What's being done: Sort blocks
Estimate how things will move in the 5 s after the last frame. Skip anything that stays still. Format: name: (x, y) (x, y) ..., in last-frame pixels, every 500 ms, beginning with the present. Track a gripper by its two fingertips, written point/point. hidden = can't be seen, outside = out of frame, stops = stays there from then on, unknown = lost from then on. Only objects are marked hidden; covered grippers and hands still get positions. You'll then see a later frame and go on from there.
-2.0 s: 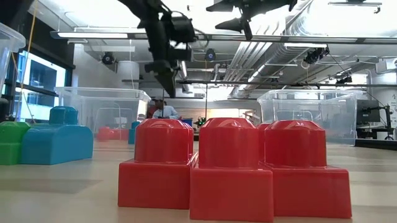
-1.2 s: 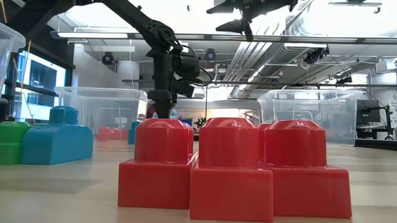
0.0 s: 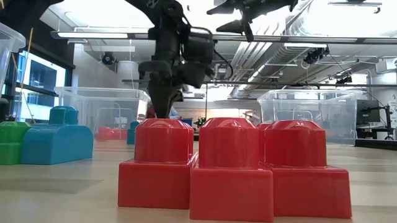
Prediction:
red block: hidden hidden hidden hidden hidden (154, 70) (109, 87) (102, 134) stops
robot's left gripper: (162, 123)/(162, 123) (164, 100)/(164, 100) (154, 121)/(168, 116) (147, 144)/(166, 141) (146, 142)/(151, 141) (137, 59)/(141, 58) (104, 89)/(112, 90) (132, 72)/(142, 65) (167, 16)/(170, 8) (165, 6)/(165, 6) (163, 13)/(163, 12)
robot's right gripper: (211, 20)/(215, 30) (212, 22)/(216, 32) (217, 32)/(222, 41) (218, 33)/(223, 42) (218, 33)/(223, 42) (217, 31)/(222, 40) (206, 6)/(209, 18) outside outside (276, 36)/(276, 36) (261, 130)/(261, 130)

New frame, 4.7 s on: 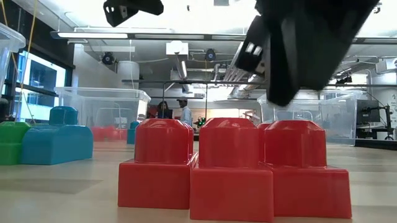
red block: (303, 168) hidden hidden hidden hidden hidden hidden hidden (195, 107) (156, 22) hidden
red block: (231, 170) (226, 170) (221, 169) (216, 169) stops
red block: (158, 164) (152, 164) (146, 164) (141, 164) stops
robot's left gripper: (163, 12)/(163, 12) (161, 5)/(161, 5) (139, 1)/(139, 1) (142, 5)/(142, 5) (142, 5)/(142, 5) (143, 5)/(143, 5) (143, 4)/(143, 4) (143, 4)/(143, 4) (142, 5)/(142, 5) outside outside
robot's right gripper: (275, 110)/(275, 110) (239, 125)/(239, 125) (207, 110)/(207, 110) (205, 97)/(205, 97) (210, 125)/(210, 125) (210, 137)/(210, 137) (211, 142)/(211, 142) (199, 128)/(199, 128) (188, 100)/(188, 100) (156, 12)/(156, 12) outside

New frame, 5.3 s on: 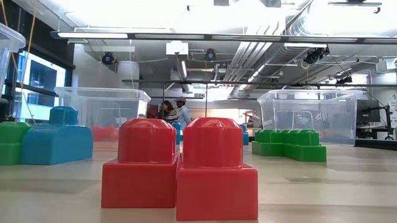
red block: hidden hidden hidden hidden hidden hidden (117, 32) (110, 69) (110, 134) stops
robot's left gripper: outside outside outside outside outside outside (118, 24)/(121, 22) (106, 72)/(110, 73) (110, 66)/(126, 62) outside (140, 14)/outside

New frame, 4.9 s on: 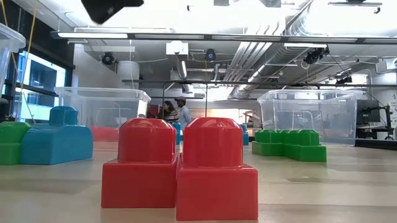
red block: (216, 169) (216, 169) (216, 169) (205, 169) (203, 156) (200, 145) (195, 144) (195, 144) (195, 144) (190, 143) (186, 143)
red block: (141, 164) (141, 164) (141, 164) (134, 164) (129, 164) stops
robot's left gripper: (144, 3)/outside (149, 11)/outside (150, 8)/outside (150, 8)/outside (142, 1)/outside (124, 2)/outside (125, 1)/outside outside outside outside outside
robot's right gripper: outside (219, 45)/(219, 45) (206, 97)/(206, 97) (200, 117)/(200, 117) (213, 131)/(213, 131) (197, 120)/(197, 120) (216, 93)/(216, 93) (189, 96)/(189, 96) (190, 119)/(190, 119) (192, 135)/(192, 135) (193, 138)/(193, 138)

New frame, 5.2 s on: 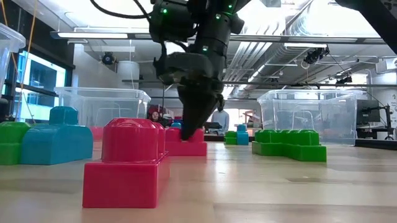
red block: (184, 142) (154, 103) (146, 96) (133, 56) (130, 69) (128, 81) (127, 89) (129, 91) (131, 93) hidden hidden
robot's right gripper: (190, 137)/(190, 137) (168, 102)/(168, 102) (158, 94)/(158, 94) (143, 57)/(143, 57) (147, 61)/(147, 61) (140, 79)/(140, 79) (141, 83)/(141, 83) (142, 75)/(142, 75) (138, 91)/(138, 91) (140, 80)/(140, 80) (173, 46)/(173, 46)

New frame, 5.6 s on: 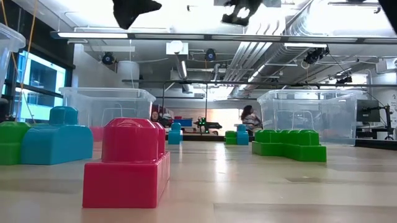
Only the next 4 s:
red block: (127, 164) (127, 164) (127, 164) (135, 164) (154, 146) (164, 53) (117, 72) (114, 101) (121, 131)
robot's left gripper: (160, 5)/outside (176, 17)/outside (205, 101)/(104, 109) (184, 178)/(84, 190) (155, 160)/(132, 160) (165, 60)/(163, 59) (107, 74)/(113, 75) (121, 53)/(136, 46) outside
robot's right gripper: (257, 12)/(257, 12) outside outside outside outside outside outside outside outside

